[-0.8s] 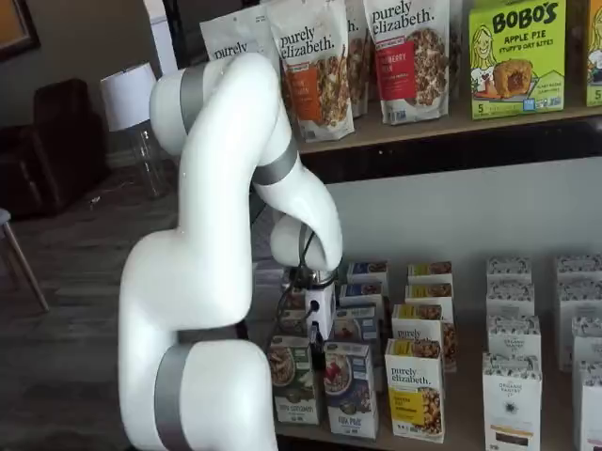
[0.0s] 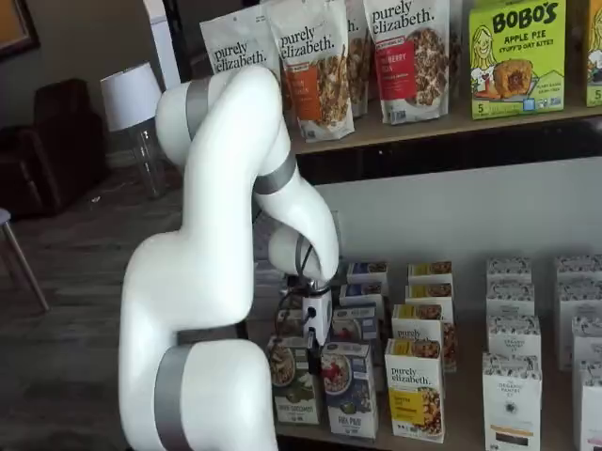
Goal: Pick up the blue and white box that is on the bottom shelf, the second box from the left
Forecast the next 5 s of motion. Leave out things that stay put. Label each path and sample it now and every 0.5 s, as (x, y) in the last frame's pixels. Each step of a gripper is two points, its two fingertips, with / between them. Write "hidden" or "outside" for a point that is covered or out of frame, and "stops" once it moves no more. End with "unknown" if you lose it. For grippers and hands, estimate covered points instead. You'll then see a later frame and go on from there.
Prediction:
gripper: (316, 370)/(324, 341) (322, 366)/(329, 337) (327, 362)/(334, 334) (331, 360)/(338, 332) (336, 361)/(342, 334) (337, 368)/(343, 341) (338, 373)/(344, 347) (338, 373)/(343, 351) (338, 372)/(343, 352) (337, 370)/(340, 355) (335, 372)/(339, 356)

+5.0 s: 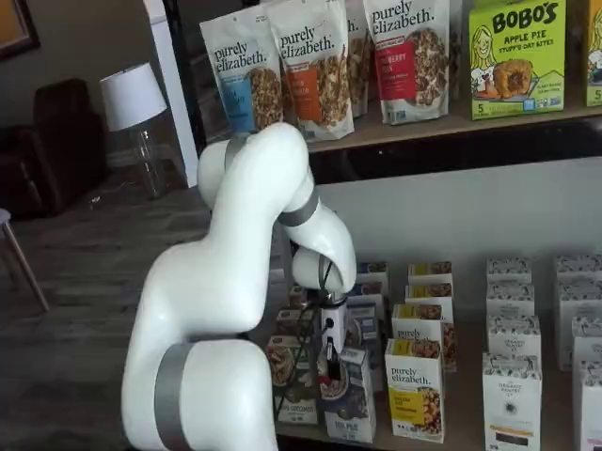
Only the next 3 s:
blue and white Flax Plus box: (346, 395) (343, 400) (335, 405) (325, 403) (314, 400) (303, 385) (301, 369)
gripper: (335, 372)/(339, 356) (332, 376)/(336, 361) (323, 382)/(327, 365) (311, 380)/(316, 364) (300, 373)/(305, 356) (288, 357)/(295, 340) (287, 341)/(294, 325)

